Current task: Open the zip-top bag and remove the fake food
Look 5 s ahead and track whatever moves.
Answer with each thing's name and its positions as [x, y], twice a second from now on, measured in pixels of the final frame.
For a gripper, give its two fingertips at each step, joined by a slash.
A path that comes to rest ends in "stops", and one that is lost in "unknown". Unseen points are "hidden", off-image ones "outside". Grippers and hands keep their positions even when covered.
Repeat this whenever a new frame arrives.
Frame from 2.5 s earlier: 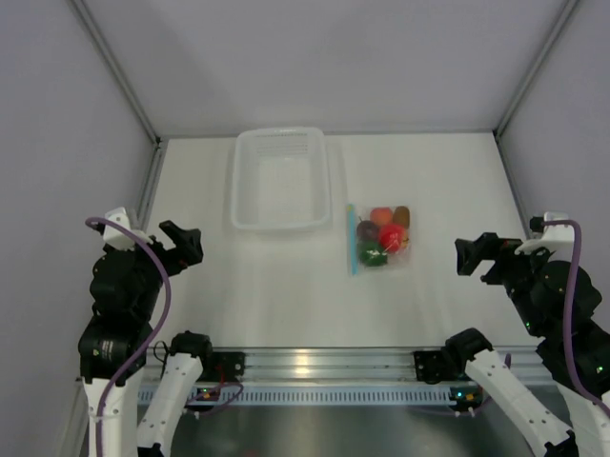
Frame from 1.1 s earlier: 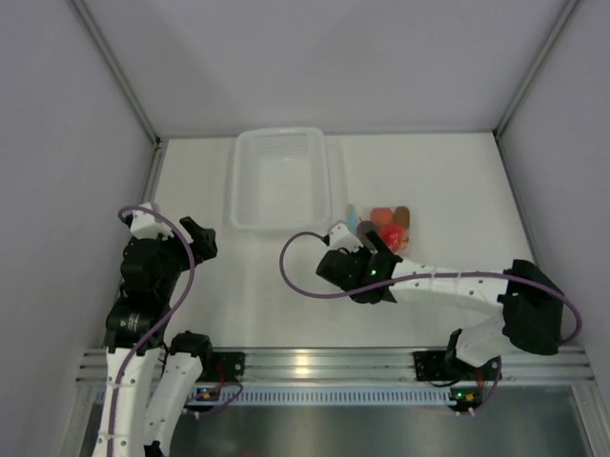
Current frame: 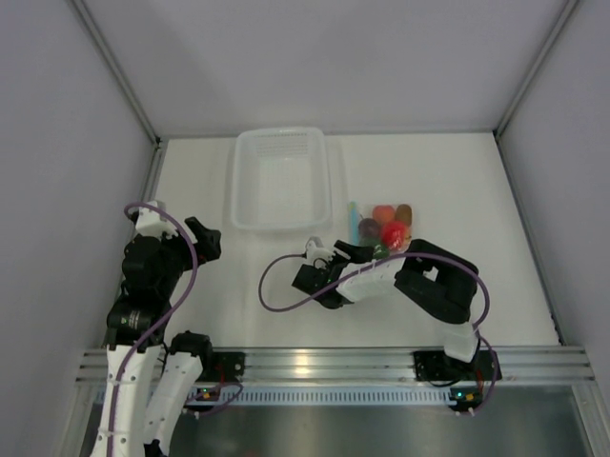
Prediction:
clear zip-top bag with blue seal: [381, 236] [384, 232] [383, 230] hidden [363, 252] [371, 252] [372, 265] [370, 269] [368, 273] [361, 276] [346, 281]
dark red fake fruit: [369, 228] [369, 226] [367, 224] hidden [352, 246] [358, 244] [358, 257] [359, 262] [360, 267] [358, 270] [351, 277]
green fake fruit: [376, 251] [378, 247] [379, 244] hidden [388, 251] [400, 250] [403, 262] [402, 266] [400, 271] [394, 272] [376, 274]
orange fake peach: [383, 215] [384, 213] [380, 214] hidden [338, 249] [339, 249] [336, 265] [335, 269] [333, 273] [330, 278] [324, 287]
bright red fake tomato: [396, 235] [398, 232] [398, 231] hidden [379, 266] [384, 267] [383, 280] [377, 284] [371, 288] [361, 290] [345, 292]
brown fake kiwi: [403, 216] [404, 212] [399, 213] hidden [349, 264] [350, 266] [347, 282] [339, 285] [330, 287] [320, 290] [306, 297]
robot's left gripper: [185, 242]/[218, 232] [185, 241]/[218, 231] [192, 240]/[224, 232] [244, 226]/[263, 234] [288, 217]/[296, 240] [315, 219]/[321, 250] [324, 233]/[323, 251] [323, 240]/[320, 260] [323, 254]/[323, 254] [333, 257]/[333, 257] [335, 272]/[335, 272]
robot's right gripper: [360, 262]/[371, 248] [367, 254]/[367, 253] [370, 248]/[370, 248] [387, 249]/[388, 249] [395, 240]/[396, 239] [409, 237]/[410, 236] [411, 246]/[412, 245] [418, 245]/[419, 244] [418, 243]/[418, 242] [416, 245]/[426, 234] [363, 267]/[374, 247]

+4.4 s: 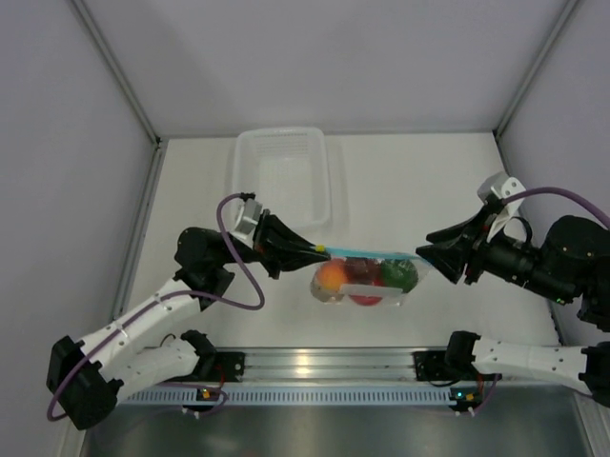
clear zip-top bag with blue seal: [367, 276] [345, 277] [347, 294] [348, 299] [349, 300] [347, 300] [350, 298] [357, 284] [356, 264] [348, 253] [334, 265]
dark red fake fruit: [360, 270] [351, 273] [350, 289] [350, 293] [351, 294] [350, 294] [353, 292] [356, 280] [353, 260] [345, 247] [334, 258]
green fake fruit: [399, 274] [376, 270] [376, 290] [376, 296] [377, 297] [376, 298] [379, 297] [384, 295] [379, 284] [370, 274] [351, 289]
orange fake peach: [332, 276] [325, 284] [321, 296] [321, 299] [321, 300] [321, 301] [322, 298] [327, 276] [327, 248] [322, 235] [312, 245]
bright red fake tomato: [366, 291] [346, 288] [341, 306] [339, 311] [340, 313] [339, 314] [342, 312] [349, 298] [347, 280] [338, 270] [322, 274]
brown fake kiwi: [324, 289] [306, 295] [304, 306] [304, 309] [305, 310] [304, 311] [307, 309] [316, 284] [319, 256] [311, 245] [301, 248]
robot's left gripper: [329, 255]/[329, 255] [335, 267]/[335, 267] [331, 282]/[331, 282] [333, 283]/[333, 283] [333, 282]/[333, 282] [333, 282]/[333, 282] [334, 279]/[334, 279] [332, 261]/[332, 261] [327, 225]/[327, 225] [326, 215]/[326, 215] [322, 230]/[322, 230]
robot's right gripper: [416, 246]/[425, 235] [375, 262]/[387, 244] [331, 276]/[336, 259] [323, 274]/[326, 261] [321, 272]/[323, 263] [323, 270]/[324, 268] [333, 269]/[333, 267] [363, 272]/[364, 270] [394, 277]/[395, 275] [400, 282]/[403, 276] [372, 273]/[380, 261]

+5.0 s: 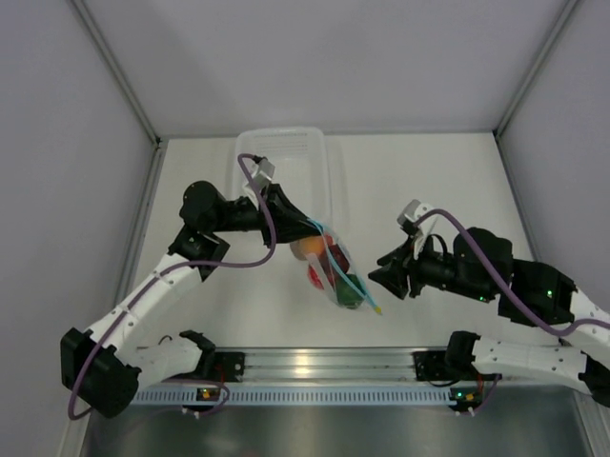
clear zip-top bag with blue seal: [333, 266] [332, 262] [334, 264] [335, 263] [329, 261] [350, 261] [354, 255] [353, 259] [352, 263] [346, 265] [348, 266]
dark red fake fruit: [334, 259] [332, 256] [335, 258] [336, 258] [333, 255] [346, 266] [346, 260] [342, 262] [338, 264] stops
green fake fruit: [350, 290] [345, 286] [351, 289] [353, 288] [347, 283] [373, 269] [368, 269] [364, 273] [360, 277] [351, 279] [353, 283]
orange fake peach: [312, 246] [314, 241] [316, 243] [315, 245] [310, 242] [331, 252] [340, 240] [341, 246] [343, 252] [335, 252] hidden
bright red fake tomato: [321, 274] [319, 266] [324, 270] [323, 271] [315, 268] hidden hidden hidden [358, 262] [350, 261] hidden
robot's left gripper: [322, 230]/[322, 230] [325, 231]/[325, 231] [326, 232]/[326, 232] [326, 232]/[326, 232] [326, 232]/[326, 232] [319, 203]/[330, 220] [309, 242]/[332, 242] [316, 266]/[339, 264] [323, 263]/[323, 263] [310, 258]/[310, 258] [308, 257]/[317, 255]
robot's right gripper: [368, 272]/[376, 261] [348, 264]/[357, 253] [342, 254]/[351, 244] [342, 252]/[349, 244] [345, 251]/[345, 251] [349, 242]/[349, 241] [363, 233]/[364, 233] [368, 234]/[368, 234] [372, 234]/[372, 234] [364, 245]/[365, 245] [360, 249]/[361, 249]

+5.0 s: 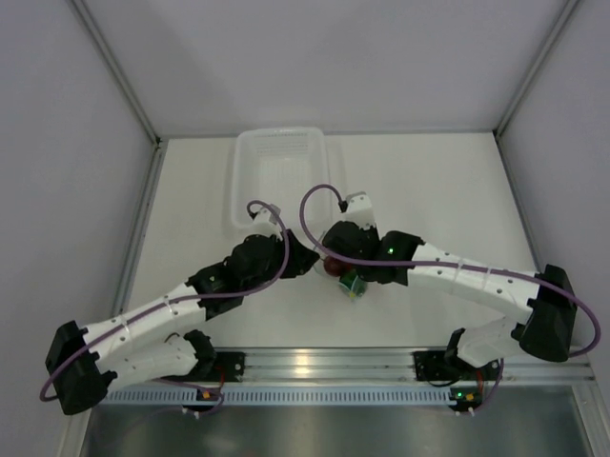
clear zip-top bag with blue seal: [348, 267] [353, 270] [357, 271] [364, 273] [374, 277] [383, 279] [388, 280] [389, 281] [389, 280] [390, 280] [388, 275]
green fake fruit: [354, 283] [360, 284] [361, 286] [366, 290] [375, 296] [384, 299] [390, 298] [392, 299] [394, 299] [395, 298] [395, 291]
orange fake peach: hidden hidden hidden [353, 253] [363, 256] [372, 257] [376, 257] [373, 259] stops
bright red fake tomato: hidden [355, 271] [362, 270] [370, 272] [381, 277] [390, 278] [397, 278] [399, 279] [400, 279] [401, 279] hidden
robot's left gripper: [309, 256]/[318, 255] [333, 264]/[346, 265] [332, 266]/[352, 269] [330, 266]/[351, 270] [336, 273]/[359, 280] [342, 282]/[367, 291] [346, 289]/[368, 297] [349, 287]/[373, 292] [353, 287]/[374, 290] [355, 286]/[374, 289] [362, 288]/[380, 294]
robot's right gripper: [360, 249]/[360, 249] [361, 249]/[361, 249] [353, 256]/[353, 256] [364, 250]/[365, 250] [361, 261]/[362, 261] [369, 263]/[369, 263] [372, 269]/[372, 269] [371, 272]/[371, 272] [370, 272]/[371, 271] [371, 270]/[371, 270] [372, 262]/[373, 262]

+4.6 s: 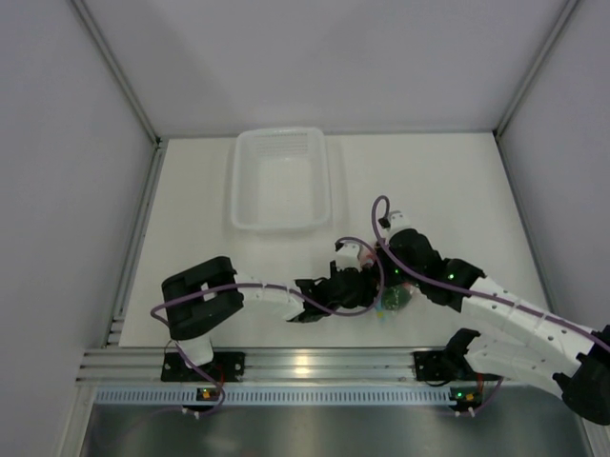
clear zip-top bag with blue seal: [390, 280] [387, 273] [384, 266] [381, 265] [380, 266] [379, 266] [379, 266] [366, 270] [347, 274] [351, 276] [357, 278]
dark red fake fruit: hidden hidden [367, 277] [338, 259] hidden hidden hidden [267, 203] stops
green fake fruit: [396, 298] [395, 289] [393, 281] [389, 278] [388, 279] [386, 280] [386, 281] [372, 286] [354, 292] [358, 295] [360, 297]
orange fake peach: [373, 258] [370, 256] [368, 254] [371, 251] [372, 252] [371, 253] [369, 255] [354, 259] [332, 262] hidden [342, 256]
bright red fake tomato: [401, 279] hidden hidden hidden hidden hidden [396, 268] [377, 270] [350, 272] [355, 272] [363, 271]
robot's left gripper: [356, 286]/[375, 290] [361, 287]/[380, 293] [356, 282]/[375, 288] [326, 270]/[347, 274] [272, 224]/[292, 219] [270, 200]/[288, 194] [264, 204]/[291, 195] [279, 190]/[306, 184] [333, 262]/[353, 272] [345, 278]/[363, 289] [351, 282]/[370, 291]
robot's right gripper: [370, 270]/[371, 270] [370, 257]/[370, 256] [372, 255]/[373, 255] [376, 251]/[377, 251] [378, 249]/[378, 249] [380, 247]/[380, 247] [379, 249]/[380, 248] [371, 252]/[372, 252] [360, 257]/[361, 257] [364, 257]/[364, 257] [373, 259]/[373, 259]

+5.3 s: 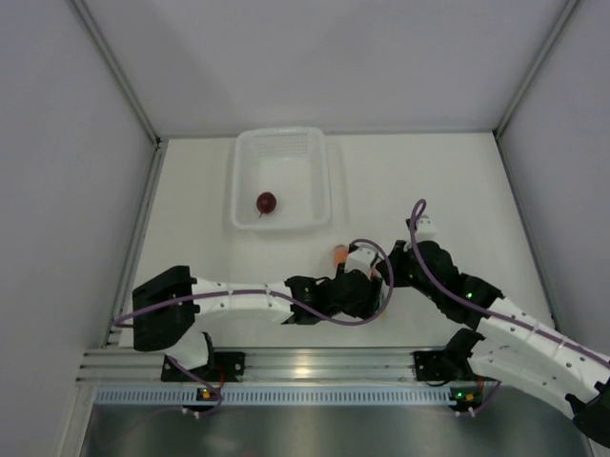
clear zip-top bag with blue seal: [362, 279] [368, 278] [374, 279] [379, 288] [380, 291] [381, 292] [381, 296] [379, 298] [379, 296] [384, 291] [387, 285]
green fake fruit: hidden [380, 302] [382, 304] [392, 305] [394, 307] [393, 310] [392, 313] [390, 315] [383, 313] [376, 309] [371, 306]
orange fake peach: [343, 258] [351, 257] [355, 261] hidden hidden hidden hidden hidden hidden [367, 277] [369, 271]
bright red fake tomato: [370, 273] hidden [383, 265] [384, 273] [382, 278] hidden hidden hidden hidden hidden hidden
brown fake kiwi: [342, 252] [350, 249] [361, 248] [360, 260] [363, 266] [365, 266] [363, 271] [361, 274] [364, 269] [370, 260] [374, 253]
robot's left gripper: [358, 296]/[378, 305] [359, 299]/[382, 309] [362, 299]/[384, 307] [371, 301]/[392, 313] [376, 304]/[396, 318] [373, 302]/[392, 320] [374, 307]/[392, 324] [377, 309]/[391, 324] [370, 308]/[385, 322] [359, 304]/[377, 315] [355, 304]/[374, 314]
robot's right gripper: [378, 264]/[379, 264] [382, 271]/[382, 271] [377, 280]/[378, 280] [369, 284]/[370, 284] [365, 289]/[366, 289] [360, 290]/[360, 290] [355, 298]/[355, 297] [354, 298]/[354, 298] [363, 291]/[363, 291] [369, 286]/[369, 286] [375, 280]/[375, 279]

